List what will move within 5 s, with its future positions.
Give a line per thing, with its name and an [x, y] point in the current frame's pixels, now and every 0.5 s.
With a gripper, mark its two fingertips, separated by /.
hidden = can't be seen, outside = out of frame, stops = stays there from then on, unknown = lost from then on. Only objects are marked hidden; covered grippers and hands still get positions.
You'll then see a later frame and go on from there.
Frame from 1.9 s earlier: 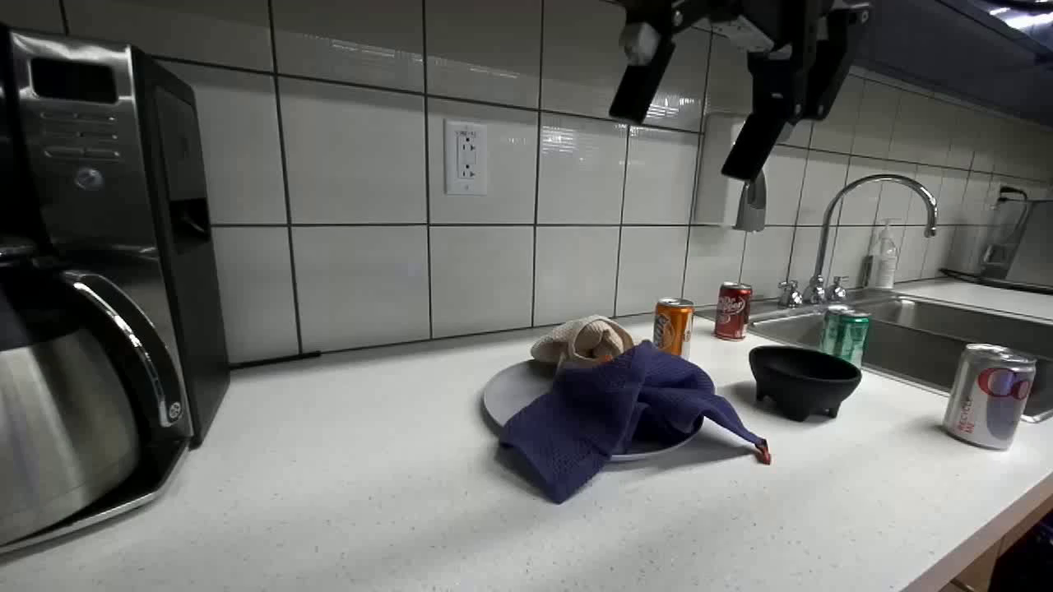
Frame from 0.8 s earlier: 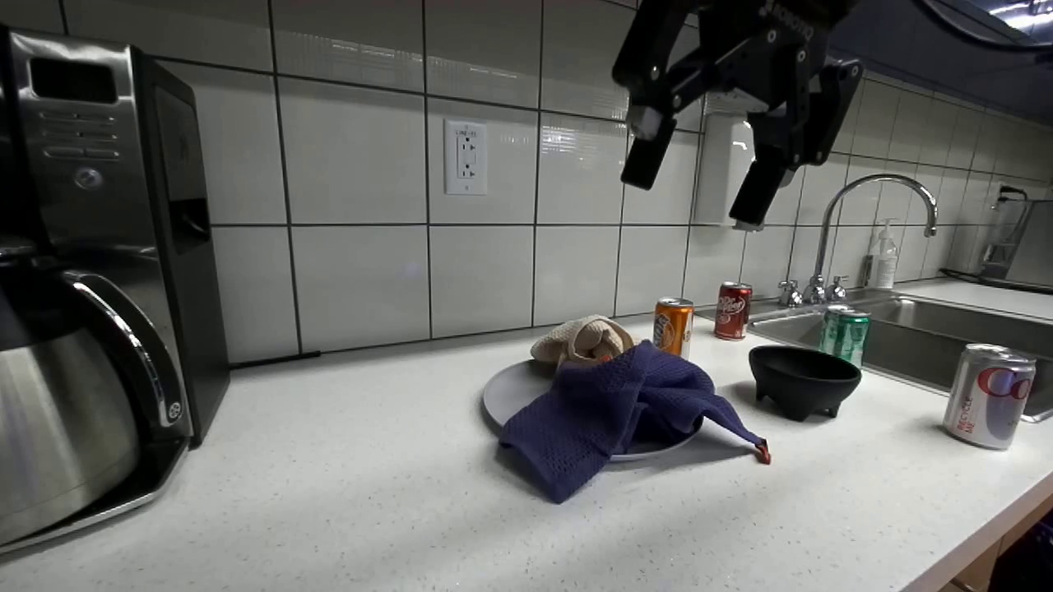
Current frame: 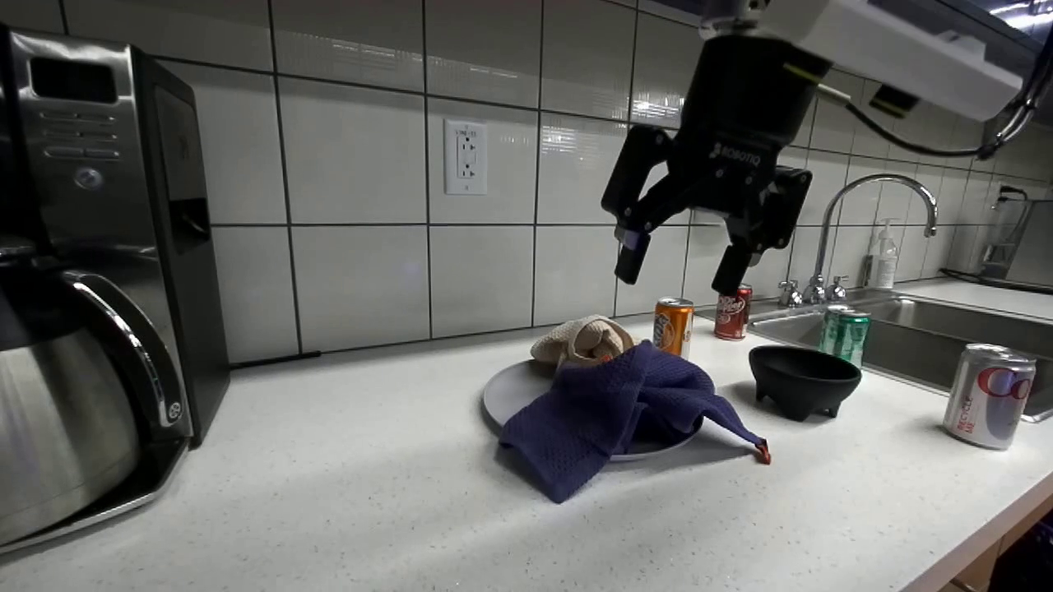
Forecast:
dark blue towel: [619, 414] [619, 414] [619, 414] [619, 416] [619, 423] [619, 423] [619, 423] [589, 408] [534, 369] [482, 350] [420, 377]
gripper: [715, 290]/[629, 281] [695, 338]/[613, 333] [670, 363]/[593, 358] [646, 378]/[574, 372] [640, 401]/[566, 393] [628, 410]/[574, 402] [603, 409]/[593, 407] [574, 378]/[570, 377] [540, 320]/[536, 319] [498, 286]/[494, 286] [434, 312]/[428, 312]

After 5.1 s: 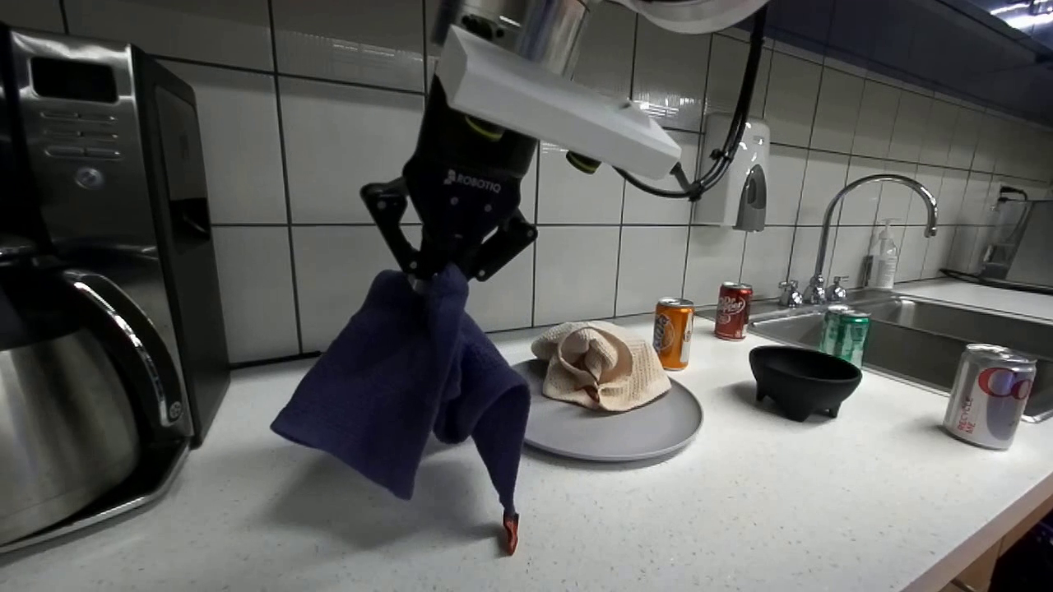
dark blue towel: [411, 381] [419, 451] [392, 488] stops
gripper: [428, 320]/[423, 319] [426, 384]/[421, 385] [448, 405]/[408, 408] [483, 360]/[388, 359] [520, 323]/[431, 317] [580, 316]/[506, 320] [622, 319]/[553, 329] [638, 323]/[573, 333] [624, 332]/[562, 342] [614, 340]/[554, 352] [628, 346]/[570, 357]

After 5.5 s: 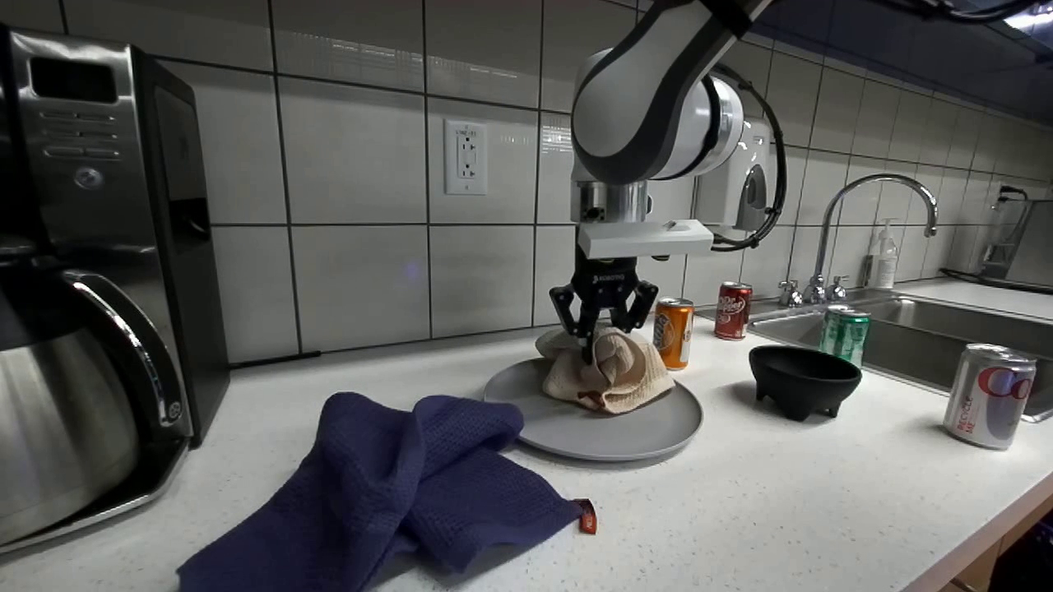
beige towel: [605, 368] [602, 367] [556, 345] [502, 335] [457, 328] [425, 332] [411, 346] [398, 360] stops
gripper: [616, 358]/[587, 362] [598, 355]/[594, 355] [565, 323]/[560, 323] [514, 309]/[510, 310] [472, 302]/[468, 303] [437, 304]/[433, 305] [423, 321]/[419, 322] [423, 340]/[420, 342] [434, 335]/[409, 344] [448, 308]/[393, 323] [477, 293]/[420, 306]

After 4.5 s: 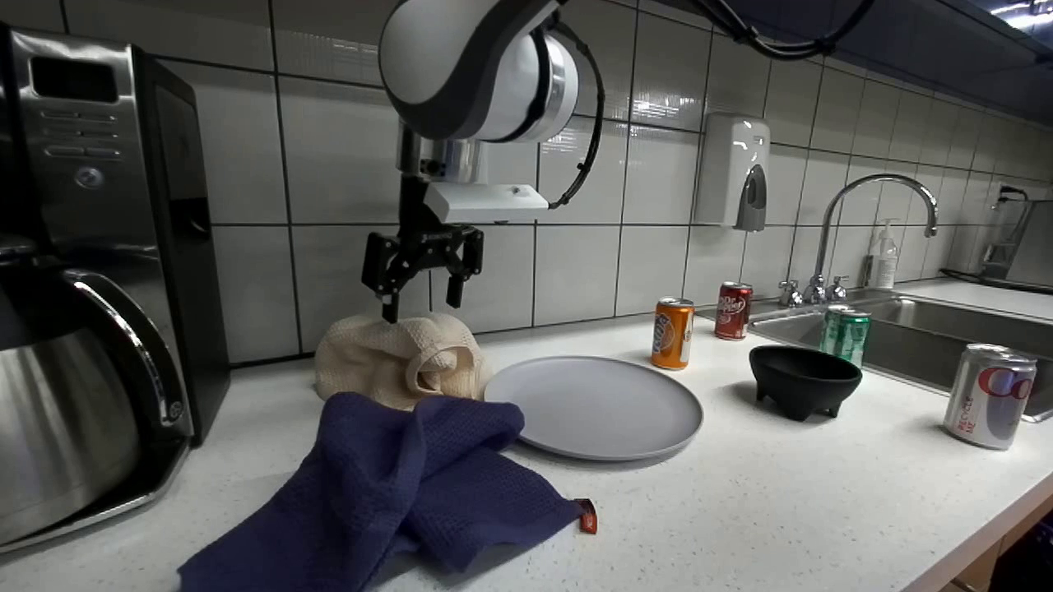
gripper: [449, 306]/[393, 321] [480, 292]/[423, 305] [531, 294]/[471, 307] [615, 299]/[558, 313] [717, 305]/[660, 319] [800, 300]/[744, 313] [860, 286]/[805, 295] [902, 289]/[844, 296] [953, 294]/[887, 297] [995, 296]/[921, 295] [1050, 310]/[965, 304]

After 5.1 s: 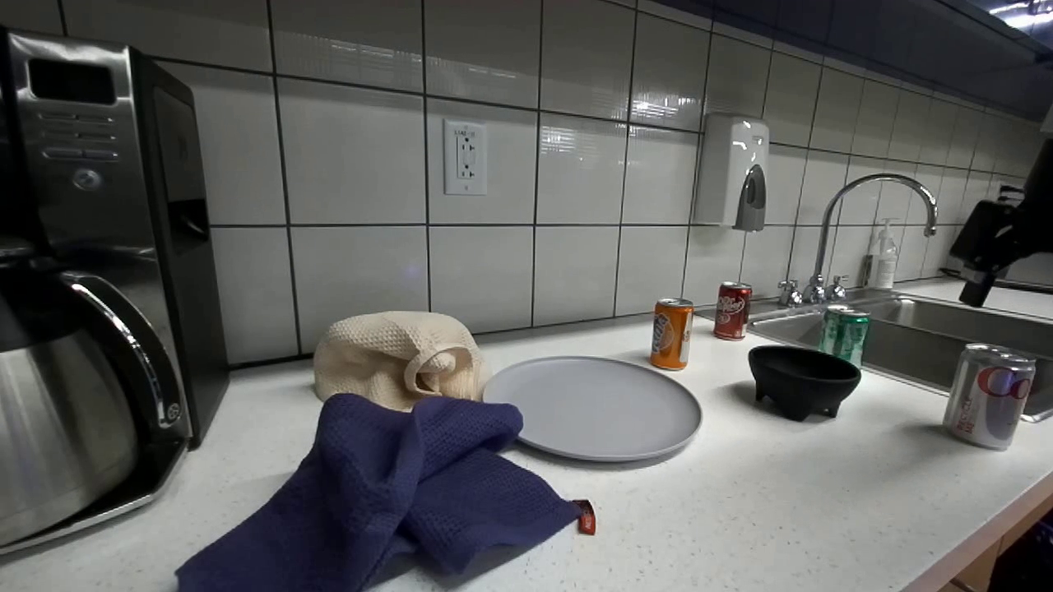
silver Diet Coke can: [989, 396] [989, 396] [989, 396] [989, 396] [989, 396] [989, 396] [990, 397] [992, 397] [990, 396] [965, 371] [931, 328]
gripper: outside/[977, 306] outside/[999, 314] outside/[1000, 331] outside/[1001, 345] outside/[997, 354] outside/[984, 362] outside/[973, 369] outside/[960, 372] [1020, 386]/[960, 382] [992, 366]/[936, 363] [955, 317]/[904, 316]

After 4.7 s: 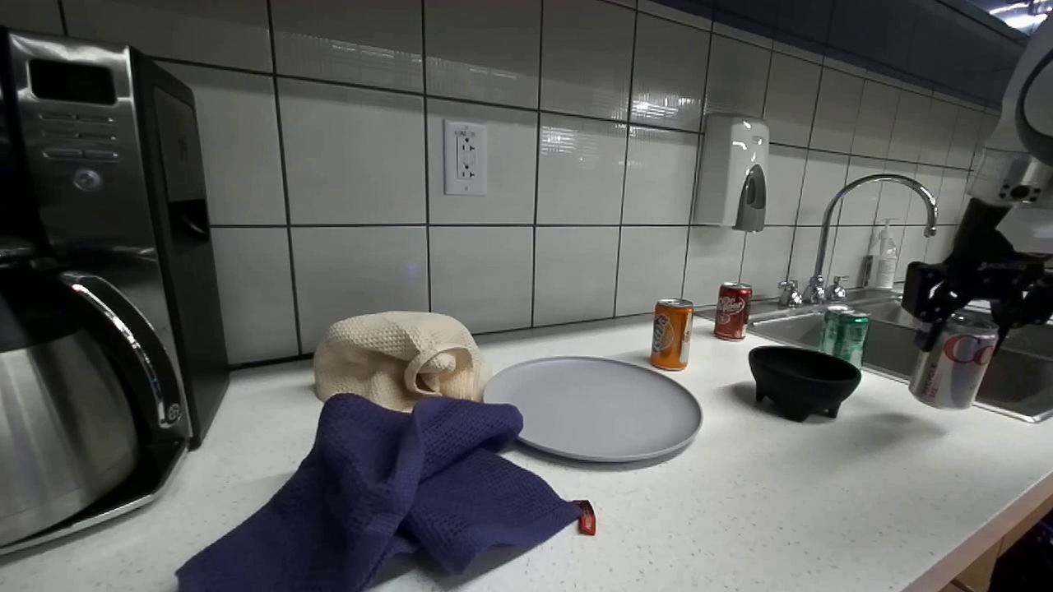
silver Diet Coke can: [954, 359] [919, 312] [872, 287] [798, 283] [722, 281] [643, 292] [586, 312] [557, 326] [544, 338] [536, 350] [540, 354]
gripper: [980, 350]/[926, 348] [943, 300]/[893, 300] [897, 275]/[851, 275] [827, 272]/[785, 273] [740, 266]/[701, 268] [658, 278]/[622, 281] [598, 298]/[561, 303] [572, 313]/[538, 320] [550, 323]/[518, 331] [546, 336]/[514, 345] [553, 339]/[520, 348]

